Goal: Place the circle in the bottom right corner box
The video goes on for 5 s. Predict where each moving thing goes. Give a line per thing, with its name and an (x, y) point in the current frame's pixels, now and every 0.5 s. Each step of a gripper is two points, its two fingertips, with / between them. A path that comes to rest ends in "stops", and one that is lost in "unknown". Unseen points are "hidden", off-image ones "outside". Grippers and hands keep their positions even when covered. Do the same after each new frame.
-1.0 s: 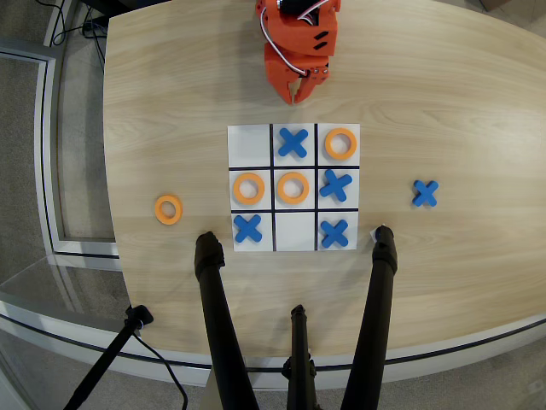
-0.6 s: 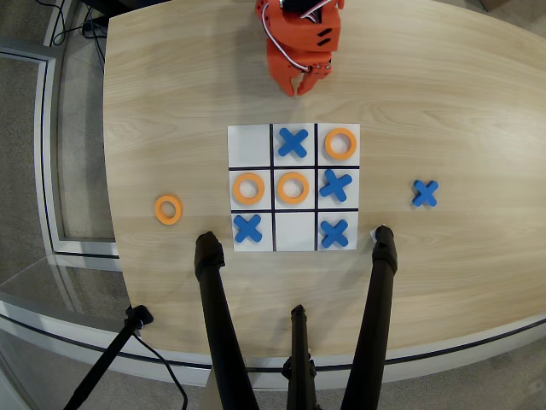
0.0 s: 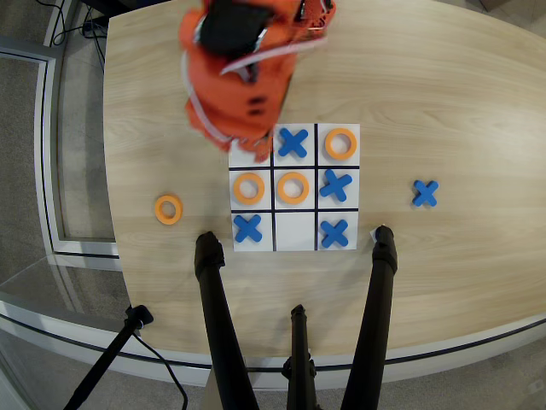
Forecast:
orange ring: (168, 209) hidden hidden hidden hidden hidden hidden (168, 159) (182, 156) hidden hidden
gripper: (237, 148)/(259, 156) (177, 206)/(201, 222) (177, 214)/(198, 228) (175, 212)/(195, 226) (171, 211)/(190, 225) (170, 208)/(188, 222) (179, 164)/(187, 172) (182, 158)/(184, 160) (212, 157)/(215, 160) (246, 135)/(249, 137) (256, 142)/(259, 144)

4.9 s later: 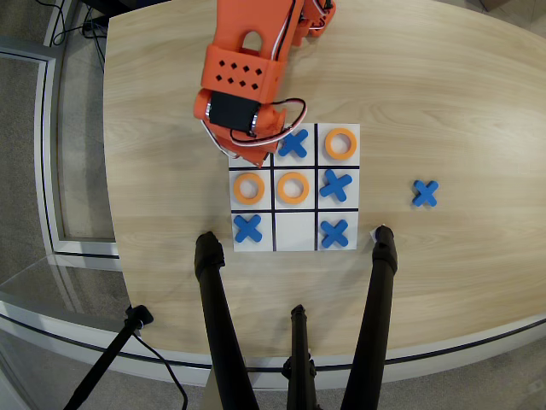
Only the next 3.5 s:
gripper: (251, 140)/(254, 142) (261, 144)/(264, 146) (260, 153)/(262, 155) (261, 149)/(264, 151) (253, 162)/(262, 169) (245, 148)/(257, 156) (276, 89)/(284, 91) (235, 69)/(235, 70)

